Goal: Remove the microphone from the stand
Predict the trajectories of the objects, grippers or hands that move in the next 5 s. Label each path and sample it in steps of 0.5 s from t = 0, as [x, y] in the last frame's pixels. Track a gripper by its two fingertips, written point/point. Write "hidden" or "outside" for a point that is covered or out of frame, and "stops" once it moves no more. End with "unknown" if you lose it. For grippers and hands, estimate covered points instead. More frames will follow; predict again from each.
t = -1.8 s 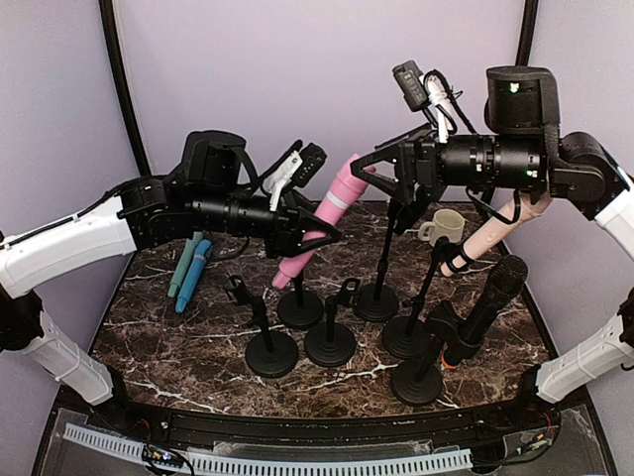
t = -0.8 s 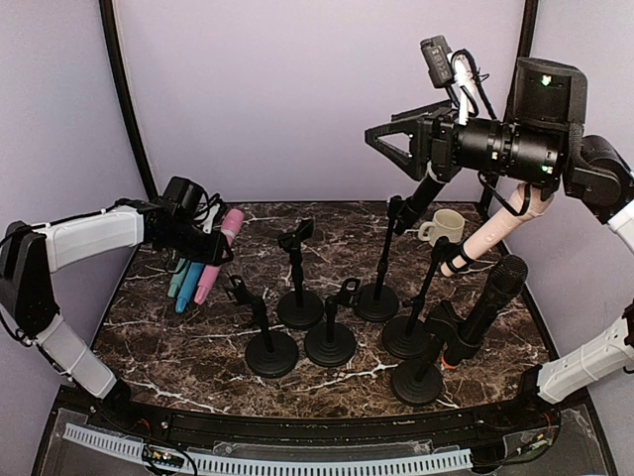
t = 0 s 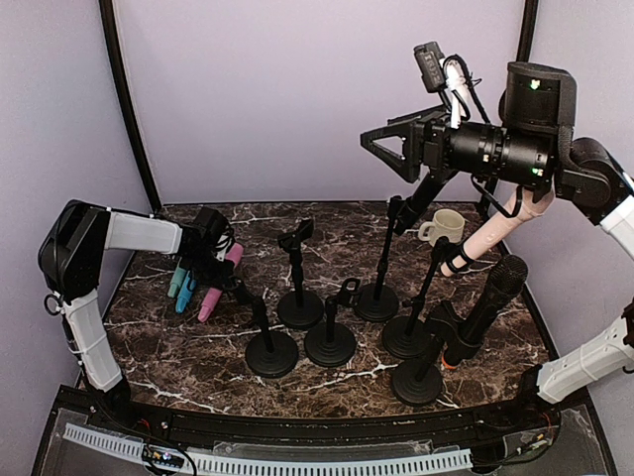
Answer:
pink microphone: [221, 282] [218, 282] [215, 281] [212, 280] stops
robot's left gripper: [218, 282]/[230, 284] [214, 277]/[227, 280] [211, 271]/[227, 275] [204, 254]/[221, 259] [206, 175]/[227, 181] [306, 140]/[326, 154] [346, 157]/[360, 176] [377, 190]/[384, 207] [381, 196]/[389, 213] [380, 209]/[398, 228] [380, 205]/[399, 219]
robot's right gripper: [364, 138]/[390, 125] [372, 145]/[397, 133] [381, 139]/[405, 128] [382, 141]/[406, 130] [422, 106]/[446, 103] [437, 89]/[476, 94] [441, 117]/[481, 116] [430, 150]/[462, 144] [430, 154]/[446, 150] [434, 152]/[452, 150] [435, 134]/[453, 134]

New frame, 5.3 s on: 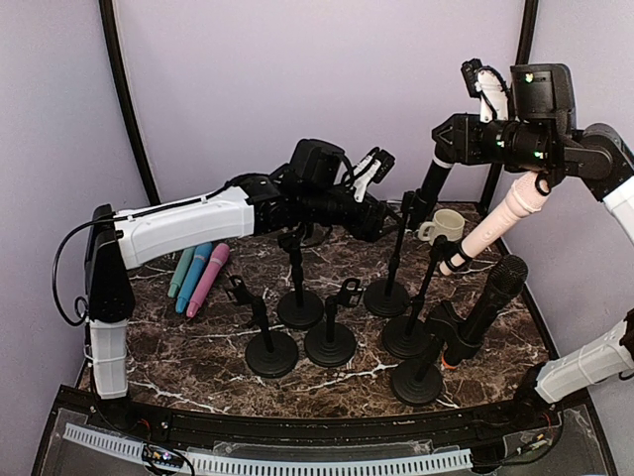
robot's left gripper: [384, 211]/[402, 224] [394, 233]/[406, 242] [391, 244]/[404, 251] [390, 258]/[401, 264] [376, 273]/[392, 280] [380, 264]/[396, 268] [384, 270]/[396, 272] stops

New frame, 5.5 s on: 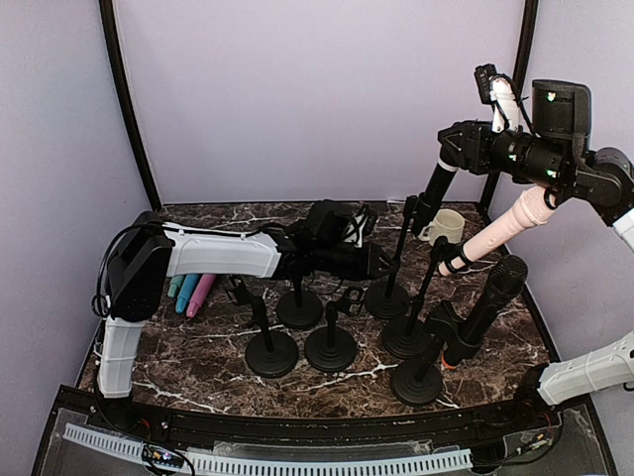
robot's left gripper: [386, 269]/[394, 268] [389, 268]/[393, 267] [389, 269]/[392, 267] [389, 270]/[392, 268] [390, 268]/[394, 266] [390, 267]/[393, 265] [389, 266]/[392, 265] [390, 255]/[400, 250] [390, 245]/[402, 247] [395, 238]/[407, 249] [404, 232]/[413, 241]
robot's right gripper: [442, 135]/[459, 134] [442, 134]/[459, 134] [442, 135]/[459, 134] [441, 136]/[459, 134] [442, 136]/[461, 134] [441, 130]/[478, 128] [447, 129]/[485, 126] [459, 145]/[495, 137] [458, 150]/[496, 141] [451, 146]/[488, 138] [452, 143]/[488, 136]

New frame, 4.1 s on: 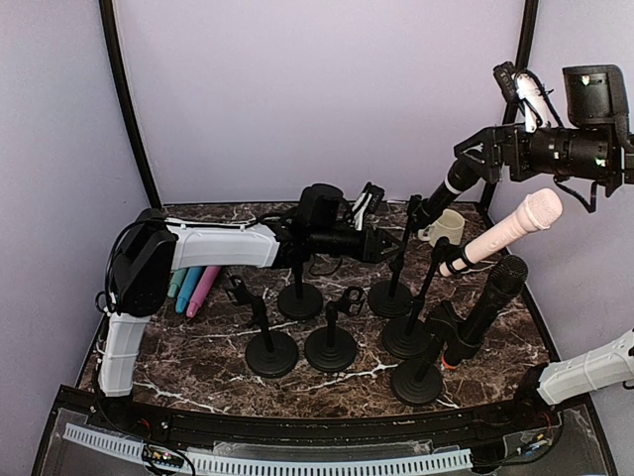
black microphone with white ring: [449, 190] [446, 188] [444, 185] [442, 185] [441, 192] [419, 184] [409, 179] stops
tall black microphone stand: [397, 266] [397, 265] [397, 265] [395, 265] [384, 264] [367, 258] [363, 256] stops
robot's left gripper: [390, 244]/[402, 248] [396, 235]/[409, 246] [404, 233]/[412, 242] [406, 240]/[409, 243] [398, 241]/[400, 245] [370, 232]/[373, 236] [368, 232]/[371, 235] [368, 232]/[371, 236] [371, 214]/[383, 231] [368, 214]/[383, 236] [367, 237]/[382, 257]
robot's right gripper: [457, 150]/[495, 141] [450, 145]/[487, 137] [452, 142]/[488, 135] [452, 141]/[488, 133] [451, 127]/[489, 122] [425, 131]/[465, 124] [424, 148]/[459, 135] [411, 162]/[436, 149] [416, 163]/[431, 156] stops

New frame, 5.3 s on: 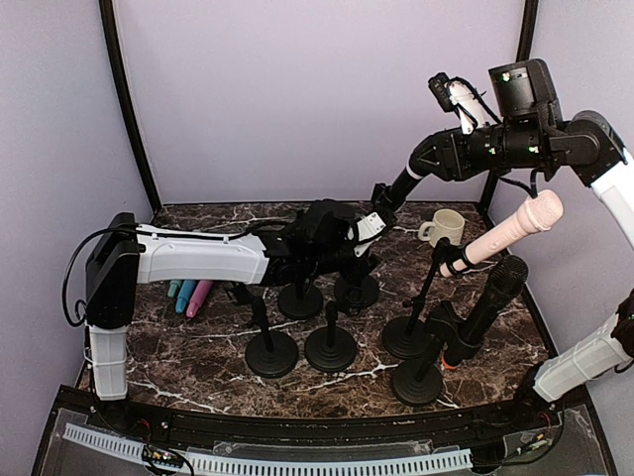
robot's left gripper: [363, 238]/[378, 258] [351, 243]/[368, 265] [352, 240]/[366, 259] [353, 242]/[364, 257] [349, 247]/[362, 265] [348, 246]/[360, 262] [353, 253]/[359, 261] [354, 256]/[364, 268] [353, 255]/[366, 263] [352, 258]/[361, 261] [351, 257]/[359, 258]

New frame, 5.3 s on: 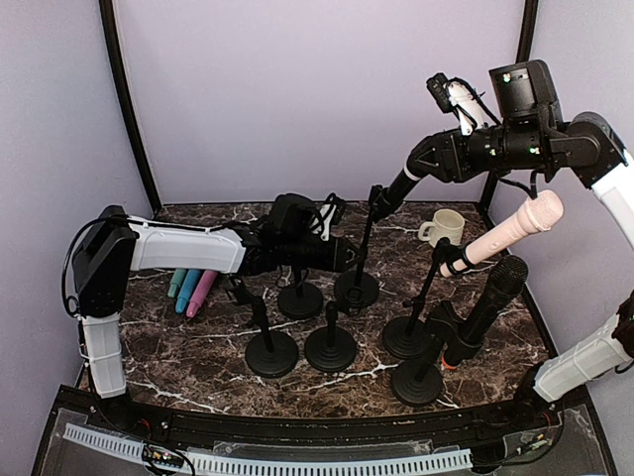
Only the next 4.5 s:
robot's left gripper: [350, 255]/[361, 256] [355, 251]/[361, 251] [355, 248]/[357, 248] [354, 249]/[355, 249] [353, 249]/[354, 249] [343, 259]/[345, 259] [339, 254]/[350, 256] [342, 239]/[356, 241] [348, 246]/[361, 247] [348, 254]/[358, 255]
robot's right gripper: [413, 159]/[428, 153] [412, 160]/[428, 154] [413, 160]/[429, 154] [412, 160]/[428, 154] [411, 161]/[427, 155] [405, 158]/[429, 148] [401, 153]/[437, 140] [394, 158]/[422, 147] stops

